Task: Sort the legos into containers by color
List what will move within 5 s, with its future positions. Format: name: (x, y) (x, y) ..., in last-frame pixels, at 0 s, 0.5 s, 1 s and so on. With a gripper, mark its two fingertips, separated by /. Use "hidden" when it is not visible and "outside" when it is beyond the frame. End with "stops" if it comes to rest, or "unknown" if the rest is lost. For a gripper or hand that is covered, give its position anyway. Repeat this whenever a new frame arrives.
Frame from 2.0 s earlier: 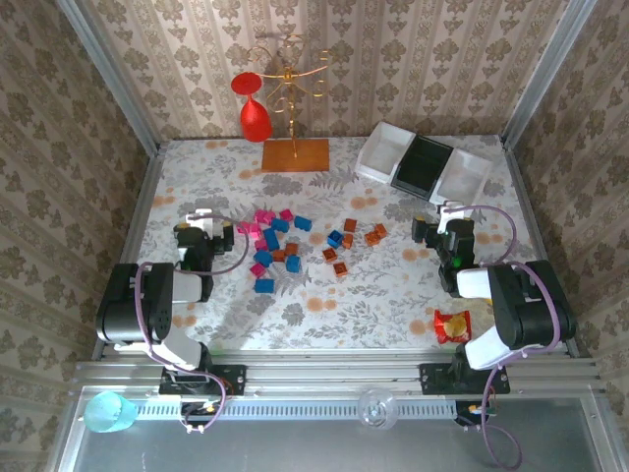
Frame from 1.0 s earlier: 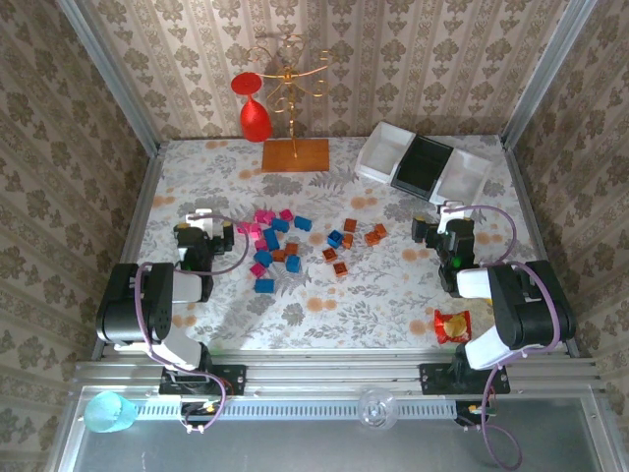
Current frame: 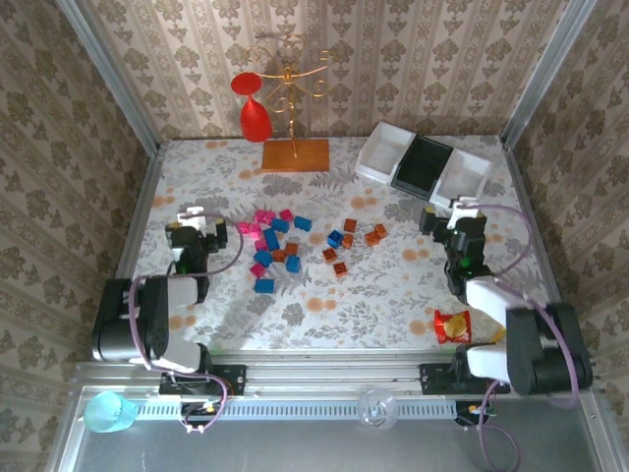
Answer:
white and black three-bin tray: (423, 166) (423, 166) (423, 166) (423, 166) (416, 168) (395, 173) (380, 178) stops
orange lego brick: (380, 230) (380, 230) (380, 230) (380, 230) (380, 230) (380, 230) (380, 230) (380, 230) (383, 232) (388, 234) (391, 238)
robot's left gripper: (181, 223)/(216, 220) (192, 200)/(225, 192) (255, 186)/(288, 191) (265, 186)/(298, 193) (258, 187)/(292, 194) (253, 200)/(287, 207) (252, 204)/(286, 211) (224, 225)/(257, 222) (283, 225)/(311, 233) (289, 223)/(317, 232) (288, 222)/(316, 231)
robot's right gripper: (432, 209)/(467, 212) (445, 185)/(479, 200) (403, 178)/(438, 186) (424, 171)/(453, 178) (436, 167)/(450, 172) (411, 173)/(420, 174) (391, 170)/(409, 170) (367, 207)/(393, 202) (372, 230)/(394, 226) (383, 226)/(398, 226) (385, 233)/(395, 233)

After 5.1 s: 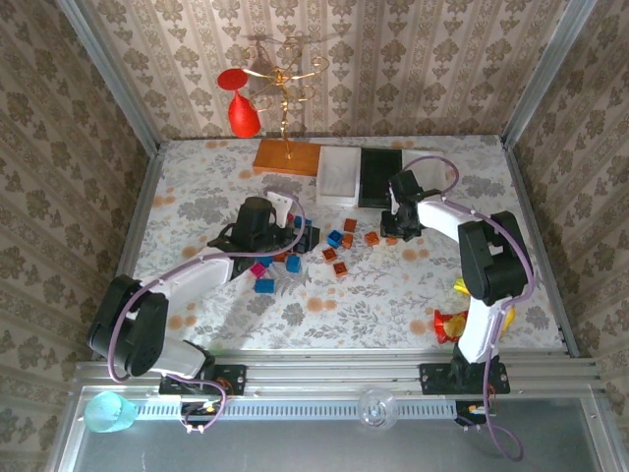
orange lego brick: (391, 239) (411, 200) hidden hidden (411, 173) stops
orange lego brick: (371, 238) (371, 238) (371, 238) (371, 238) hidden hidden hidden (422, 181) stops
robot's left gripper: (289, 221)/(317, 230) (308, 214)/(335, 225) (319, 211)/(346, 225) (277, 223)/(307, 230) (281, 231)/(310, 237) (288, 229)/(316, 235) (328, 216)/(353, 227) (306, 217)/(335, 226) (252, 242)/(284, 243) stops
robot's right gripper: (386, 233)/(394, 233) (413, 188)/(420, 189) (416, 153)/(428, 158) (378, 204)/(403, 205) (363, 238)/(385, 233) (371, 236)/(382, 234) (420, 176)/(431, 178) (414, 168)/(437, 172) (325, 240)/(350, 230) (315, 237)/(336, 224) (331, 240)/(340, 234)

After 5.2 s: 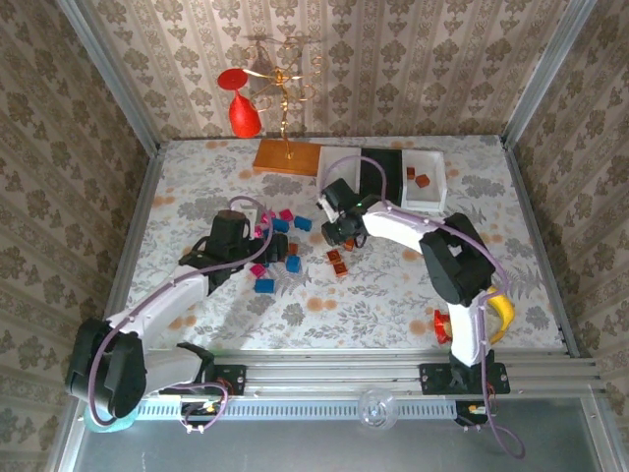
blue lego brick: (263, 285) (263, 285) (263, 285) (263, 285) hidden hidden hidden hidden hidden (384, 184) (384, 184)
robot's left gripper: (251, 240)/(283, 241) (273, 230)/(304, 235) (267, 228)/(299, 233) (237, 259)/(270, 258) (246, 281)/(278, 284) (261, 279)/(278, 282) (276, 242)/(292, 244) (336, 178)/(350, 182) (372, 165)/(385, 171) (360, 163)/(382, 174) (278, 207)/(304, 214)
robot's right gripper: (332, 235)/(341, 230) (373, 162)/(383, 164) (369, 155)/(389, 159) (330, 231)/(355, 223) (335, 238)/(362, 227) (340, 232)/(368, 222) (372, 209)/(404, 202) (401, 204)/(435, 204) (414, 211)/(450, 214) (418, 219)/(454, 223) (363, 246)/(394, 238)

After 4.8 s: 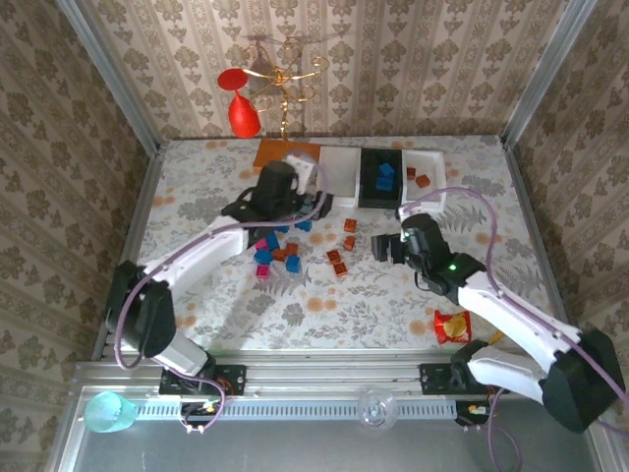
blue lego brick: (303, 223) (303, 223) hidden hidden hidden hidden (371, 176) hidden (371, 176) (371, 176) hidden
blue lego brick: (293, 264) (293, 264) (293, 264) (293, 264) (293, 264) (293, 264) (293, 264) (293, 264) (293, 264) (292, 263) (342, 200)
robot's left gripper: (301, 186)/(328, 196) (256, 217)/(283, 220) (231, 226)/(258, 222) (230, 232)/(257, 227) (248, 233)/(275, 231) (277, 223)/(303, 226) (273, 222)/(301, 226) (248, 243)/(276, 242) (224, 247)/(252, 239) (227, 247)/(253, 239) (263, 229)/(289, 229)
robot's right gripper: (379, 238)/(412, 233) (326, 238)/(351, 225) (300, 227)/(316, 215) (300, 230)/(306, 224) (332, 217)/(338, 214) (372, 165)/(379, 165) (370, 164)/(384, 166) (321, 230)/(344, 218) (292, 268)/(306, 250) (289, 266)/(295, 258) (346, 194)/(355, 191)

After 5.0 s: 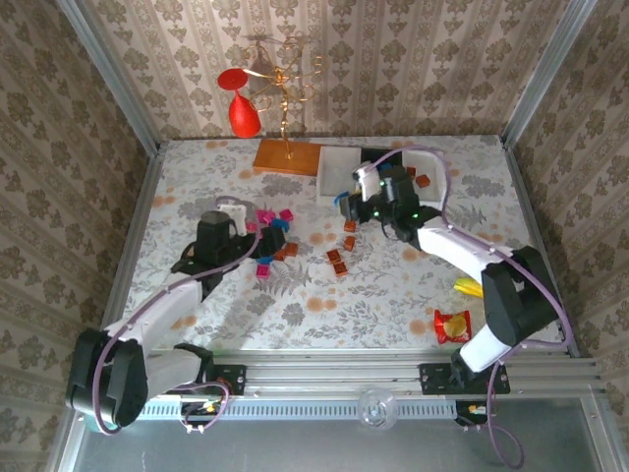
blue lego brick: (342, 200) (362, 193) hidden (371, 187) stops
pink lego brick: (262, 270) (262, 270) (262, 270) hidden hidden hidden hidden hidden hidden (337, 172) (337, 172)
robot's left gripper: (256, 233)/(282, 232) (297, 221)/(322, 227) (263, 226)/(291, 227) (244, 259)/(274, 259) (255, 273)/(275, 274) (264, 269)/(274, 271) (299, 207)/(309, 209) (332, 165)/(342, 168) (323, 162)/(340, 169) (229, 214)/(253, 214) (227, 217)/(250, 215)
robot's right gripper: (339, 203)/(347, 199) (371, 178)/(381, 178) (371, 188)/(393, 189) (326, 225)/(350, 213) (326, 235)/(350, 222) (329, 233)/(354, 221) (359, 224)/(386, 221) (359, 224)/(388, 221) (362, 223)/(392, 220) (330, 237)/(358, 226) (328, 233)/(355, 222)

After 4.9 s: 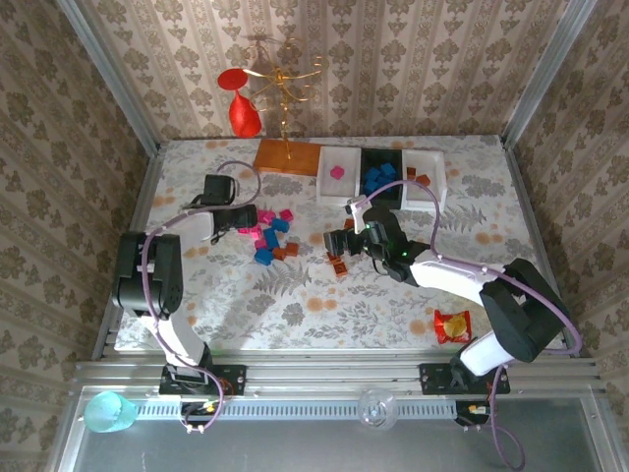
pink lego brick: (244, 227) (244, 227) (242, 227) hidden hidden (344, 187) (331, 189) stops
robot's left gripper: (227, 218)/(250, 216) (232, 225)/(249, 222) (236, 225)/(247, 224) (277, 193)/(288, 194) (328, 167)/(339, 169) (331, 162)/(348, 166) (264, 199)/(285, 202) (244, 230)/(263, 228) (246, 229)/(259, 228) (244, 233)/(258, 231) (249, 234)/(257, 233)
robot's right gripper: (328, 233)/(355, 222) (329, 234)/(356, 222) (329, 234)/(356, 223) (338, 229)/(368, 221) (349, 225)/(381, 217) (355, 217)/(388, 209) (341, 228)/(371, 216) (336, 233)/(366, 221) stops

